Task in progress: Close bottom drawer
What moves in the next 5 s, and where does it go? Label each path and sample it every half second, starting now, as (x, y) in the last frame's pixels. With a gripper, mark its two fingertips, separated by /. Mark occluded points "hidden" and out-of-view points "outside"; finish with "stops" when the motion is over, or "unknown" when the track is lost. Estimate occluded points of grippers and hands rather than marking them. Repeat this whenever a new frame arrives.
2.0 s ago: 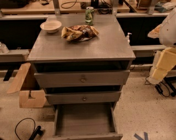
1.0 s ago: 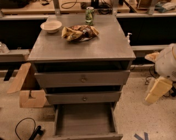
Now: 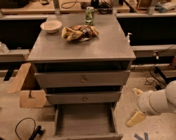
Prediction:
robot gripper with yellow fingers: (133, 89)/(127, 125) (132, 92)/(122, 124) (131, 99)/(120, 130) (122, 115)/(116, 132) (116, 126)/(113, 133) (112, 132)/(112, 135) (111, 133)/(111, 136) (111, 138)/(110, 139) outside outside (101, 139)/(101, 139)

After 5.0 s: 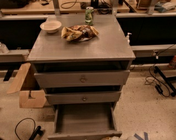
gray wooden drawer: (85, 121) (85, 120) (85, 118) (85, 117) (84, 116) (84, 115) (84, 113) (84, 113) (84, 112) (84, 111) (84, 110)
robot gripper with yellow fingers: (101, 139)/(101, 139) (101, 137)/(100, 139) (100, 133)/(100, 135) (99, 132)/(98, 134) (98, 129)/(97, 131) (96, 126)/(96, 127) (95, 121)/(95, 123) (94, 120)/(94, 122) (93, 119)/(93, 120) (93, 117)/(93, 119) (93, 116)/(93, 118)

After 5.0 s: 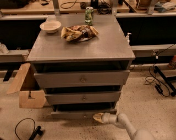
robot gripper with yellow fingers: (93, 116)/(93, 118) (94, 115)/(94, 116) (94, 113)/(94, 114) (94, 112)/(94, 113) (95, 112)/(95, 113) (103, 110)/(103, 112) (105, 113)/(105, 114) (105, 114)/(105, 116) (105, 116)/(105, 118) (108, 117)/(108, 119) (116, 115)/(116, 117)

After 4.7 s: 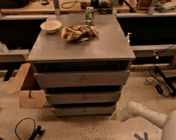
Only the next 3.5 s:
robot gripper with yellow fingers: (111, 117)/(111, 119) (118, 114)/(119, 116) (131, 115)/(131, 117) (143, 118)/(143, 120) (147, 119)/(147, 121) (150, 119)/(150, 121) stops

